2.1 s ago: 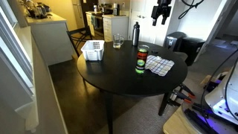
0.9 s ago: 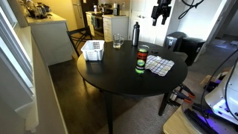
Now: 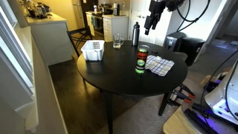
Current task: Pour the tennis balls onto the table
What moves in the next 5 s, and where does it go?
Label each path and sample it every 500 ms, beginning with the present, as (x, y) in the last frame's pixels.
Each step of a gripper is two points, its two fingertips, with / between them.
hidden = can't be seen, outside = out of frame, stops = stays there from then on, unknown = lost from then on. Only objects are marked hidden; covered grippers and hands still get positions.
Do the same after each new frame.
gripper: (153, 30)/(147, 34) (157, 37)/(152, 43) (160, 41)/(160, 49) (155, 39)/(160, 48) (145, 44)/(153, 53) (142, 49)/(154, 55) (142, 49)/(155, 54) (142, 49)/(155, 54) (139, 54)/(152, 56) (136, 58)/(149, 57) (137, 61)/(149, 58)

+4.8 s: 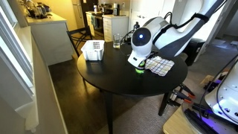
tennis ball can: (142, 59) (142, 59) (142, 59) hidden hidden hidden hidden (140, 59) (137, 59) (133, 64) (131, 67)
yellow tennis ball: (140, 69) (140, 69) (140, 69) hidden hidden hidden hidden (139, 68) (134, 67) (127, 71) (124, 72)
gripper: (137, 60)/(149, 58) (137, 62)/(149, 60) (137, 60)/(149, 59) (138, 60)/(150, 59) (137, 58)/(149, 57) (137, 58)/(149, 57) (139, 57)/(147, 57) (138, 56)/(146, 57) (135, 55)/(142, 57) (131, 60)/(138, 64) (128, 67)/(134, 72)

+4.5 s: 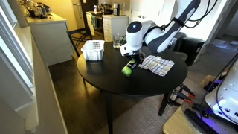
tennis ball can: (133, 65) (131, 67) (129, 70) (128, 71) (128, 71) (127, 71) (126, 71) (122, 67) (117, 61) (117, 63) (117, 64)
yellow tennis ball: hidden hidden hidden hidden hidden hidden hidden hidden (133, 64) (134, 58) (135, 53)
yellow tennis ball: (127, 71) (124, 72) (122, 74) (120, 74) (119, 74) (119, 74) (118, 74) (113, 69) (108, 61) (109, 64) (109, 66)
gripper: (131, 61)/(138, 64) (128, 68)/(134, 72) (128, 68)/(133, 73) (127, 68)/(134, 74) (125, 66)/(133, 73) (121, 68)/(128, 75) (119, 70)/(125, 75) (115, 67)/(120, 72) (110, 58)/(113, 64) (112, 63)/(116, 69) (110, 62)/(115, 68)

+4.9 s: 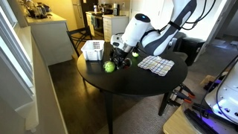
tennis ball can: (118, 65) (117, 61) (116, 57) (116, 54) (116, 55) (116, 55) (117, 55) (117, 55) (117, 55) (119, 57) (122, 59)
yellow tennis ball: (135, 54) (133, 51) (131, 49) (129, 48) (127, 48) (127, 48) (126, 48) (126, 48) (126, 48) hidden hidden
yellow tennis ball: hidden hidden hidden (119, 57) (136, 61) (154, 64) (167, 63) (171, 61) stops
yellow tennis ball: (109, 67) (108, 61) (107, 55) (106, 51) (106, 52) (107, 53) (107, 53) hidden (153, 58) hidden hidden
gripper: (111, 63)/(115, 69) (108, 53)/(111, 60) (110, 50)/(111, 57) (109, 48)/(111, 55) (110, 49)/(111, 56) (110, 50)/(112, 57) (111, 50)/(112, 57) (111, 50)/(113, 58) (112, 51)/(113, 55) (114, 53)/(114, 56) (116, 57)/(117, 60)

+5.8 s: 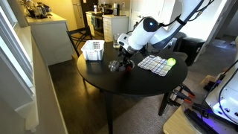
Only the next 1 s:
tennis ball can: (122, 66) (112, 64) (117, 67)

